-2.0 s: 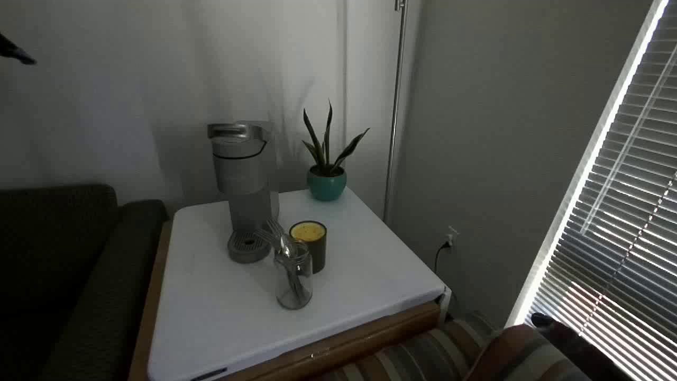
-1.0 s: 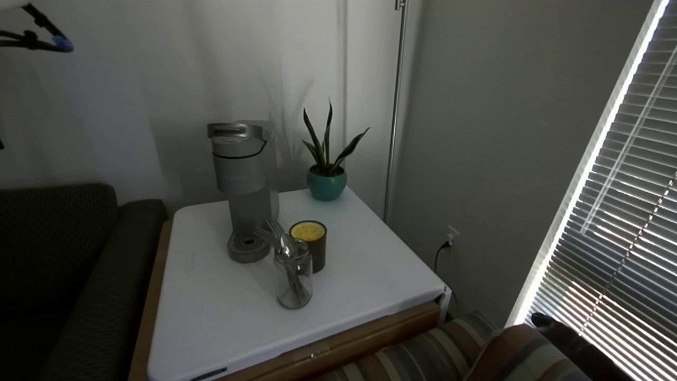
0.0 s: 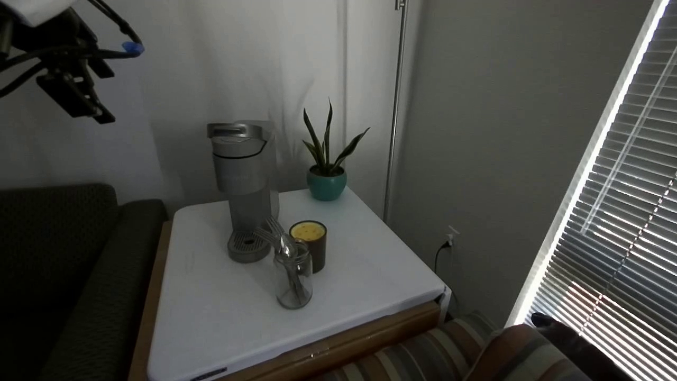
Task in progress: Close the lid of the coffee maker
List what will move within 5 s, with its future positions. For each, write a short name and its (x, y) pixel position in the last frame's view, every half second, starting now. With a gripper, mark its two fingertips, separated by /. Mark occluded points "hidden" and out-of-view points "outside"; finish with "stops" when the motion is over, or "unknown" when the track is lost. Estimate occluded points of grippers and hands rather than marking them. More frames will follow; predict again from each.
black robot gripper: (107, 121)/(108, 75) (129, 109)/(125, 63) (175, 81)/(161, 40) (215, 103)/(206, 91) (228, 98)/(222, 91) (235, 116)/(231, 107) (231, 109)/(230, 103) (221, 110)/(221, 105) (206, 125)/(207, 120) (209, 131)/(210, 126) (209, 124)/(210, 119)

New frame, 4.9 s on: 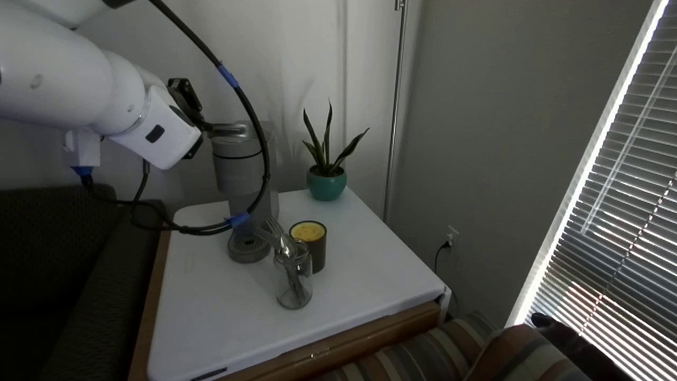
black robot gripper: (208, 130)/(209, 125) (211, 110)/(211, 104) (220, 117)/(221, 111) (226, 126)/(228, 120) (230, 130)/(232, 124) (230, 126)/(232, 121) (231, 124)/(233, 119) (231, 124)/(233, 119) (231, 125)/(233, 119) (229, 127)/(231, 120) (227, 129)/(229, 123)

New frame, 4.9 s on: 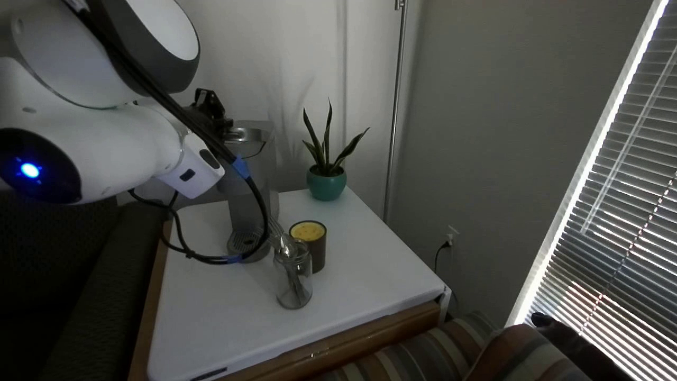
black robot gripper: (227, 129)/(230, 123) (223, 131)/(226, 125) (223, 142)/(225, 135) (221, 145)/(223, 138) (217, 141)/(218, 132) (214, 138)/(214, 127) (185, 148)/(182, 140) (174, 153)/(170, 146) (163, 89)/(159, 81) (151, 22)/(140, 13) (161, 14)/(135, 4)

